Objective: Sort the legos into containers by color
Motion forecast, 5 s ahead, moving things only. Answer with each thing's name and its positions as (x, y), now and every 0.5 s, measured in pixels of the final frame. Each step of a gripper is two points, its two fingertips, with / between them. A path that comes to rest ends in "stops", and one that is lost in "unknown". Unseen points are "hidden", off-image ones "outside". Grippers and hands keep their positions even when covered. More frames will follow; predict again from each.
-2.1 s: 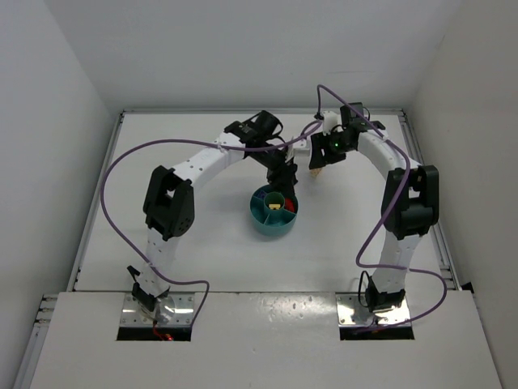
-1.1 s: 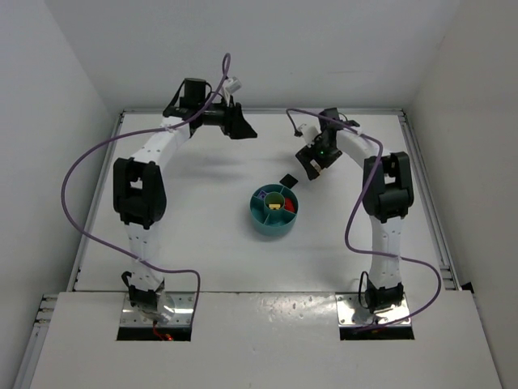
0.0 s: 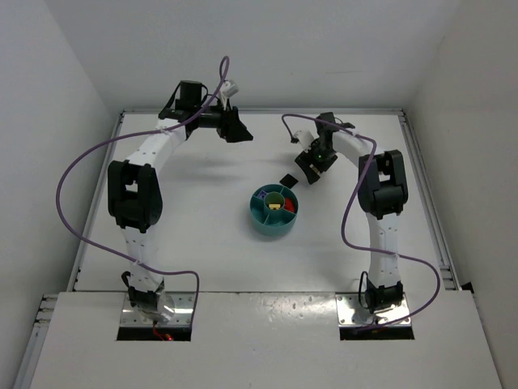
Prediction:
tan lego brick: (316, 171) hidden (282, 148) (258, 176) (254, 200) (254, 205) (255, 209) (257, 212) stops
robot's left gripper: (247, 129)/(253, 137) (247, 131)/(253, 139) (247, 132)/(253, 141) (244, 133)/(251, 141) (207, 117)/(216, 118) (211, 122)/(221, 123) (210, 121)/(221, 124) (211, 121)/(221, 124) (214, 123)/(225, 128) (228, 129)/(245, 141) (209, 134)/(232, 142)
robot's right gripper: (311, 182)/(322, 170) (311, 179)/(318, 171) (287, 154)/(293, 143) (260, 186)/(260, 173) (259, 209)/(255, 197) (258, 212)/(253, 199) (258, 214)/(254, 202) (260, 218)/(255, 203) (248, 196)/(248, 180) (281, 155)/(290, 146) (294, 176)/(302, 166)

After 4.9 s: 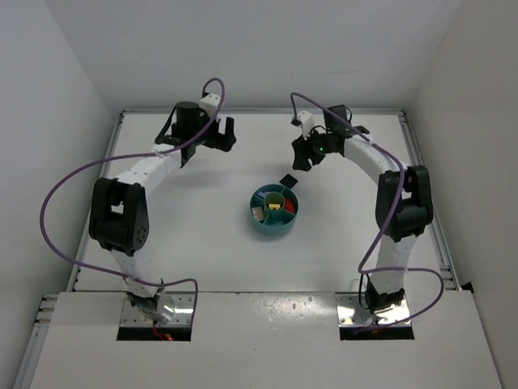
black square lego: (289, 181) (289, 181) (289, 181) (289, 181) (289, 181) (292, 183) (294, 175) (281, 167) (268, 159) (263, 155) (259, 156)
robot's left gripper: (213, 131)/(236, 139) (209, 145)/(232, 152) (203, 139)/(226, 146) (198, 135)/(221, 141) (196, 134)/(220, 140) (198, 137)/(221, 145) (204, 136)/(226, 139) (231, 133)/(244, 134) (246, 152)/(253, 151) (253, 153)/(259, 151) (253, 153)/(259, 151)
robot's right gripper: (294, 167)/(302, 158) (291, 189)/(301, 176) (285, 186)/(294, 171) (282, 185)/(289, 173) (286, 186)/(293, 175) (289, 188)/(294, 180) (292, 179)/(299, 171) (281, 171)/(287, 162) (265, 158)/(271, 149) (259, 156)/(265, 146) (258, 158)/(264, 148)

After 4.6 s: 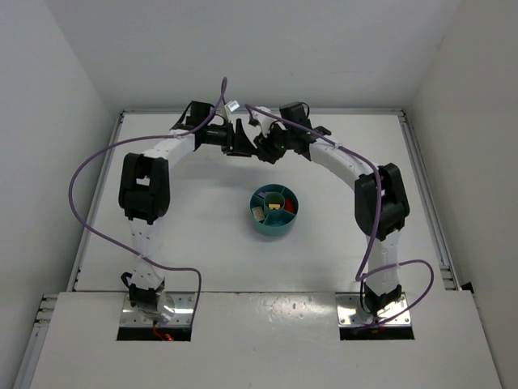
black square lego: (262, 154) (258, 156) (256, 158) (255, 162) (248, 177) (249, 182) (262, 190) (278, 210) (280, 213) (277, 215) (276, 219)
robot's left gripper: (253, 155)/(259, 153) (253, 153)/(259, 151) (256, 152)/(257, 152) (257, 154)/(257, 154) (250, 176)/(251, 176) (249, 175)/(250, 175) (263, 186)/(263, 186) (281, 210)/(281, 210) (284, 209)/(284, 210) (278, 214)/(278, 214) (277, 206)/(280, 222)
robot's right gripper: (259, 156)/(265, 147) (257, 158)/(263, 148) (253, 160)/(259, 151) (256, 168)/(269, 150) (283, 160)/(304, 146) (307, 163)/(331, 157) (308, 168)/(332, 164) (311, 171)/(334, 168) stops

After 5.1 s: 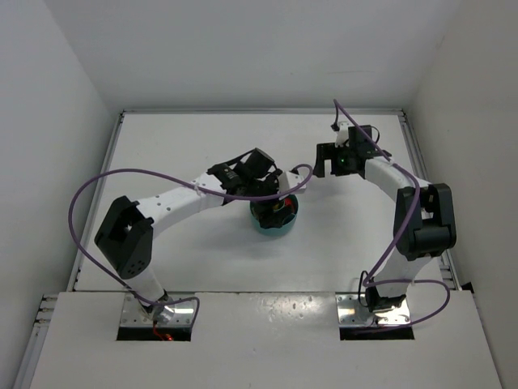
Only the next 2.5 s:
robot's left gripper: (276, 202)/(282, 226) (267, 179)/(278, 201) (209, 159)/(229, 165) (188, 162)/(210, 166) (176, 170)/(199, 173) (174, 172)/(197, 175)
robot's right gripper: (314, 172)/(338, 170) (315, 172)/(339, 168) (322, 179)/(346, 173) (331, 181)/(356, 176) (342, 185)/(366, 178) (344, 181)/(369, 175)

